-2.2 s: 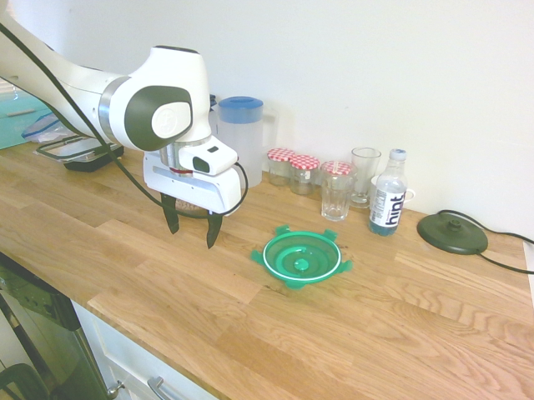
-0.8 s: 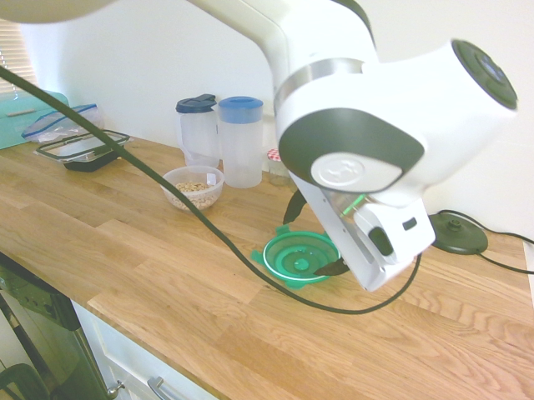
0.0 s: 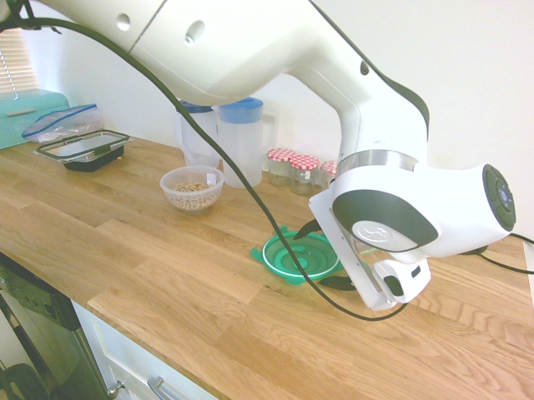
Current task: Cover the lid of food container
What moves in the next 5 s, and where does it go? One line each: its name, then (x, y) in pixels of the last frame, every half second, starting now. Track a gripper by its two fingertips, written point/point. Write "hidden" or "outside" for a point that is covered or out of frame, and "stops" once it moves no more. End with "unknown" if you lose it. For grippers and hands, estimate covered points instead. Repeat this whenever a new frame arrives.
green container lid: (300, 256) (300, 257) (299, 256) (296, 254) (290, 252) (289, 252) (291, 233) (289, 183) (275, 138) (234, 106) (207, 125)
gripper: (323, 282)/(301, 243) (318, 283)/(298, 246) (317, 283)/(298, 248) (311, 281)/(301, 261) (307, 276)/(304, 270) (310, 272)/(310, 272) (335, 244)/(335, 244) (353, 160)/(353, 160) (291, 98)/(291, 98) (235, 61)/(235, 61) (189, 88)/(189, 88)

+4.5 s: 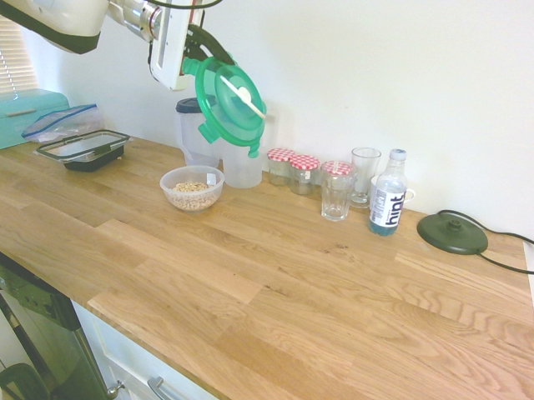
green container lid: (231, 103) (206, 127) (192, 143) (195, 149) (197, 153) (197, 158) (197, 160) (196, 161) (194, 166) (191, 172) (190, 175)
gripper: (231, 62)/(231, 62) (188, 91)/(188, 91) (187, 110)/(187, 110) (188, 122)/(188, 122) (188, 124)/(188, 124) (190, 131)/(190, 131) (191, 134)/(191, 134) (189, 136)/(189, 136) (180, 139)/(179, 147) (172, 140)/(167, 160) (162, 133)/(150, 158)

